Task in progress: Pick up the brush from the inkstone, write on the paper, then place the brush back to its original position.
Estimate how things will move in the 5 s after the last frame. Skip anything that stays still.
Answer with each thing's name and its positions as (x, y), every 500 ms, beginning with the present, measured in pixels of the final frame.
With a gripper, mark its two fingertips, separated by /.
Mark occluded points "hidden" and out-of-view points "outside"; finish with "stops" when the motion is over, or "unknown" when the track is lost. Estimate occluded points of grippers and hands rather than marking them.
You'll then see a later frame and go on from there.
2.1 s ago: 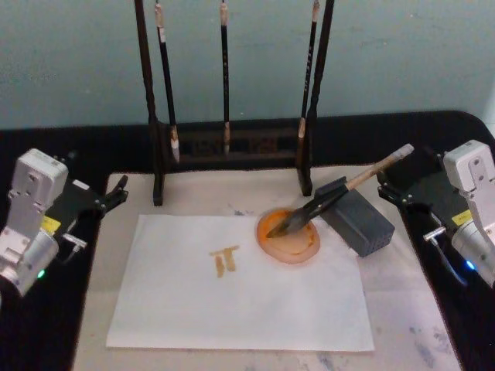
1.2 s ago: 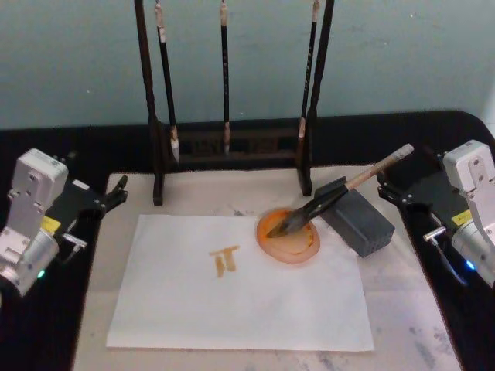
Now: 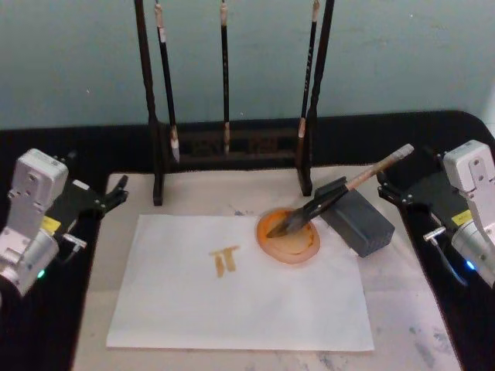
robot's right gripper: (379, 172)/(424, 146) (379, 172)/(424, 146) (379, 172)/(424, 146) (375, 171)/(421, 148) (380, 161)/(422, 157) (381, 161)/(410, 174) (377, 154)/(398, 177) (368, 149)/(387, 175) (366, 150)/(384, 176) stops

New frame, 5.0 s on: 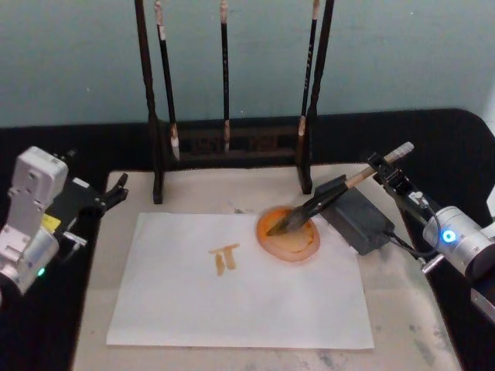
large calligraphy brush: (335, 195) (335, 195) (335, 196) (335, 194) (333, 177) (320, 165) (290, 169) (267, 177) (254, 188) (251, 195) (252, 199)
robot's right gripper: (367, 153)/(382, 174) (372, 160)/(378, 168) (374, 163)/(377, 167) (374, 162)/(377, 167) (373, 140)/(376, 144) (348, 122)/(354, 123) (303, 132)/(309, 129) (272, 146)/(278, 141) (259, 156)/(265, 150) (254, 166)/(260, 160) (256, 170)/(261, 164)

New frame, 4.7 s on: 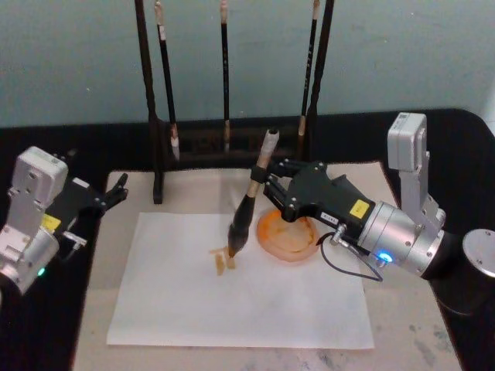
large calligraphy brush: (251, 196) (254, 200) (262, 205) (266, 200) (286, 180) (315, 162) (336, 168) (341, 176) (343, 182) (343, 188) (342, 191)
robot's right gripper: (255, 167)/(260, 161) (258, 172)/(263, 166) (267, 172)/(272, 166) (272, 169)/(277, 163) (291, 143)/(297, 138) (353, 117)/(358, 117) (374, 132)/(377, 135) (382, 146)/(385, 149) (384, 154)/(386, 158) (384, 161)/(386, 165) (382, 163)/(384, 167)

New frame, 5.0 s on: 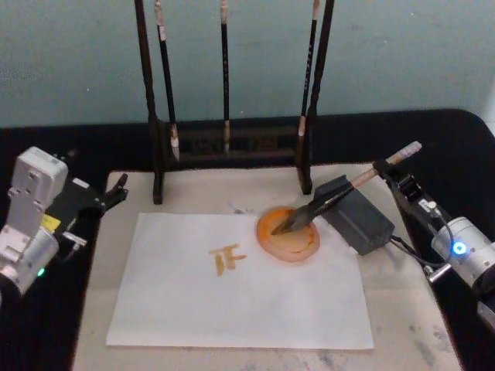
robot's right gripper: (382, 163)/(384, 167) (382, 163)/(384, 167) (377, 156)/(385, 171) (376, 152)/(388, 176) (378, 156)/(393, 179) (374, 173)/(403, 184) (340, 186)/(385, 168) (337, 191)/(382, 165) stops

